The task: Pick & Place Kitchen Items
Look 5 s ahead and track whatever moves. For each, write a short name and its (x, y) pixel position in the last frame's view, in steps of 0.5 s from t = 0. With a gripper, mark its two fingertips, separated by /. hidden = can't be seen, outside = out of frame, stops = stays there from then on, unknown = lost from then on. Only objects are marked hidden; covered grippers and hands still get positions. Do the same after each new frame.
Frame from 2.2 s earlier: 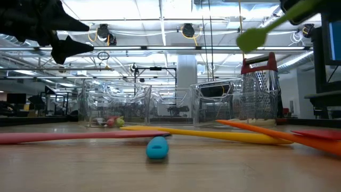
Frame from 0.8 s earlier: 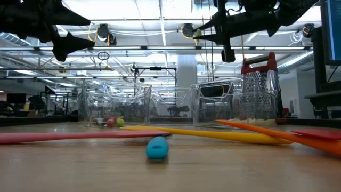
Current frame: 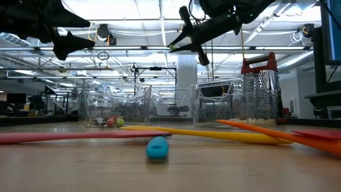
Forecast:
green silicone spoon: (173, 47) (174, 69) (173, 74) (171, 78) (171, 84) (173, 90) (172, 91) (171, 95) (167, 110) (164, 123) (164, 123)
robot's right gripper: (169, 51)/(170, 54) (170, 72)/(172, 75) (177, 81)/(179, 83) (175, 72)/(177, 74) (169, 88)/(171, 90) (170, 97)/(172, 98) (169, 96)/(172, 98) (168, 102)/(171, 104) (164, 103)/(169, 106) (161, 100)/(166, 104) (158, 79)/(161, 82)

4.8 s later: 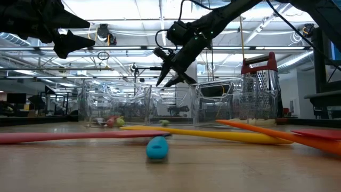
robot's right gripper: (158, 89)/(162, 92) (159, 62)/(161, 65) (168, 31)/(168, 31) outside outside (335, 22)/(335, 22) outside outside outside outside outside

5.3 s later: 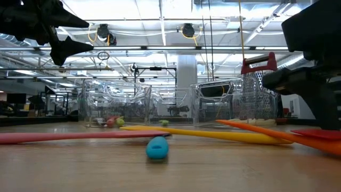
red silicone spatula: (323, 134) (322, 132) (325, 106) (309, 19) hidden hidden hidden hidden (174, 36) (175, 55) (176, 79)
robot's right gripper: outside outside outside outside/(340, 30) outside outside outside (181, 12)/(181, 13) (177, 30)/(177, 31) (169, 50)/(170, 51) (174, 77)/(175, 78)

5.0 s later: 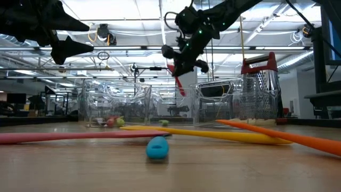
red silicone spatula: (176, 79) (177, 90) (177, 100) (177, 109) (176, 119) (175, 122) stops
robot's left gripper: (94, 48)/(89, 29) (94, 49)/(89, 30) (94, 49)/(89, 30) (94, 49)/(89, 31) (94, 51)/(89, 33) (94, 51)/(89, 33) (93, 50)/(88, 31) (95, 36)/(87, 12) (108, 21)/outside (116, 6)/outside (125, 0)/outside
robot's right gripper: (174, 77)/(175, 78) (173, 97)/(174, 97) (173, 102)/(175, 102) (174, 106)/(177, 107) (170, 104)/(175, 105) (165, 89)/(165, 90) (161, 55)/(161, 56) (192, 30)/(192, 30) (230, 29)/(230, 29) (251, 30)/(251, 30) (264, 27)/(264, 27)

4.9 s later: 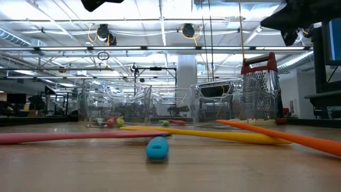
pink silicone spatula: (77, 136) (77, 136) (77, 136) (77, 136) (77, 136) (77, 136) (77, 136) (77, 136) (77, 136) (78, 136) (80, 127)
robot's left gripper: (124, 1)/outside (107, 34)/outside (104, 56)/(94, 23) (84, 44)/outside (92, 31)/outside (105, 33)/outside (105, 94)/(82, 79) (115, 102)/(93, 92) (106, 153)/(94, 166) (91, 163)/(83, 171) (79, 167)/(78, 168)
robot's right gripper: (262, 28)/(262, 28) (273, 23)/(273, 23) (276, 20)/(276, 20) (276, 20)/(276, 20) (276, 21)/(276, 21) (276, 21)/(276, 21) (276, 22)/(276, 22) (276, 22)/(276, 22) (278, 19)/(278, 19) stops

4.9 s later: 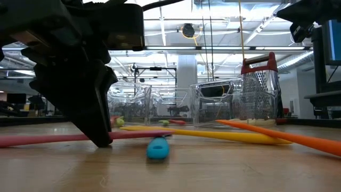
pink silicone spatula: (80, 137) (79, 89) hidden hidden hidden hidden (165, 56) (166, 69) (167, 83) (168, 89) (169, 92)
robot's left gripper: (81, 168)/(80, 170) (83, 102)/(82, 102) outside outside (185, 18)/(185, 17) (167, 42)/(167, 42) (167, 53)/(167, 53) (176, 70)/(177, 69) (171, 83)/(172, 83) (171, 87)/(172, 87) (176, 90)/(176, 90)

